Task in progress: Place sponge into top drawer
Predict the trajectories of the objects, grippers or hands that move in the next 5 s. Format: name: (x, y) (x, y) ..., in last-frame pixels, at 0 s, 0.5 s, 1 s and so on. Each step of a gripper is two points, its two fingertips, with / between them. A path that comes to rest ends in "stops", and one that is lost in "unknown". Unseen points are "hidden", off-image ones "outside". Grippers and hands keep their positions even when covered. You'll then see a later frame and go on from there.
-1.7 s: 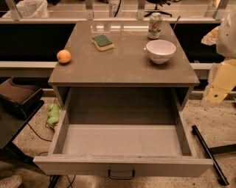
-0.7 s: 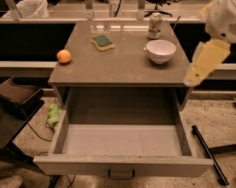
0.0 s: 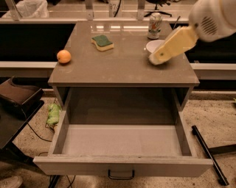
robot gripper with yellow fingers: (153, 61)/(152, 58) (139, 58)/(139, 55) (131, 56)/(131, 53) (120, 50)/(120, 47) (100, 42)/(102, 38) (84, 37)/(96, 30) (79, 43)/(101, 32) (79, 51)/(104, 37) (80, 54)/(105, 40) (80, 43)/(104, 31) (81, 41)/(105, 30)

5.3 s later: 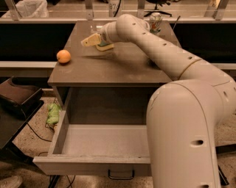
green and yellow sponge: (103, 43) (102, 43) (101, 42) (98, 43) stops
robot gripper with yellow fingers: (82, 44)/(107, 32) (85, 51)/(108, 39) (87, 49)/(105, 40) (89, 47)/(102, 41) stops

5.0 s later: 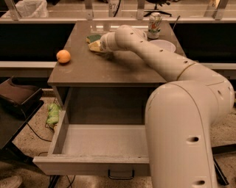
robot gripper with yellow fingers: (90, 47)/(101, 41) (87, 48)/(103, 40) (85, 49)/(104, 39) (89, 41)/(99, 36) (92, 36)/(96, 35) (85, 40)/(101, 34) (78, 43)/(105, 34) (80, 42)/(107, 34) (79, 46)/(105, 37) (85, 44)/(102, 38) (88, 44)/(99, 39)

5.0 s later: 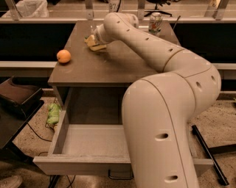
green and yellow sponge: (96, 43) (96, 41) (96, 39) (98, 36) (105, 31) (113, 35) (125, 57) (139, 98) (144, 118) (145, 126) (145, 129)
robot gripper with yellow fingers: (88, 44)/(99, 39) (88, 41)/(99, 37) (88, 39)/(99, 35) (91, 36)/(101, 32) (98, 32)/(108, 28) (108, 37)/(117, 31) (121, 60)/(130, 51) (137, 102)/(144, 92) (143, 121)/(148, 111) (144, 129)/(149, 119) (143, 131)/(149, 122)

